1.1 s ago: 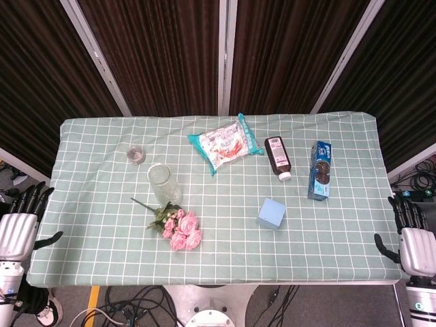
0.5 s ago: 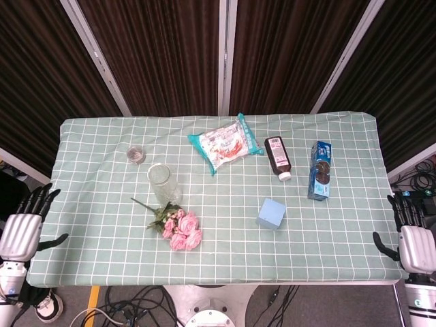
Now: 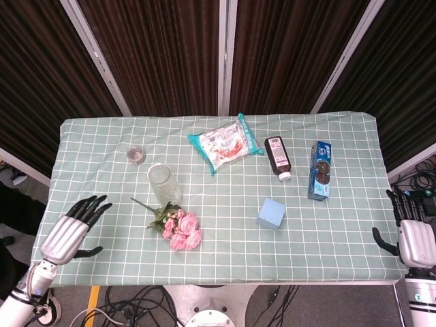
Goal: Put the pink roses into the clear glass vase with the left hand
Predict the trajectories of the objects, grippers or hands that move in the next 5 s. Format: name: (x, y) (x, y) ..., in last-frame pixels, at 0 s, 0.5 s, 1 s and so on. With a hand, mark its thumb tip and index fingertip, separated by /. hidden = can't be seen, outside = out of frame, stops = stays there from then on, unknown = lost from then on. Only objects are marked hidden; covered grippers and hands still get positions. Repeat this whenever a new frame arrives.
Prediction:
pink rose bouquet: (175, 227) (175, 227) (175, 227) (175, 227) (175, 227) (176, 228) (175, 230) (167, 234) (142, 226) (103, 208) (86, 161)
left robot hand: (102, 248)/(112, 204) (135, 259)/(158, 219) (150, 256)/(177, 219) (160, 250)/(188, 215) (169, 249)/(195, 212) (176, 251)/(202, 215) (183, 251)/(203, 220) (182, 251)/(190, 233) (160, 237)/(164, 221) (125, 215)/(121, 198) (105, 165)/(92, 145)

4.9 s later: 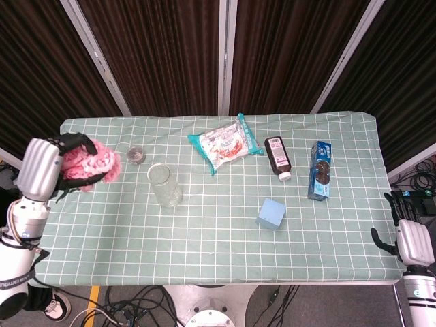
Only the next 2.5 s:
pink rose bouquet: (85, 168) (89, 115) (102, 114) (117, 135) (151, 156) (163, 163)
left robot hand: (106, 174)/(95, 153) (97, 108)/(74, 89) (99, 98)/(79, 83) (116, 122)/(99, 109) (135, 148)/(117, 117) (114, 166)/(81, 121)

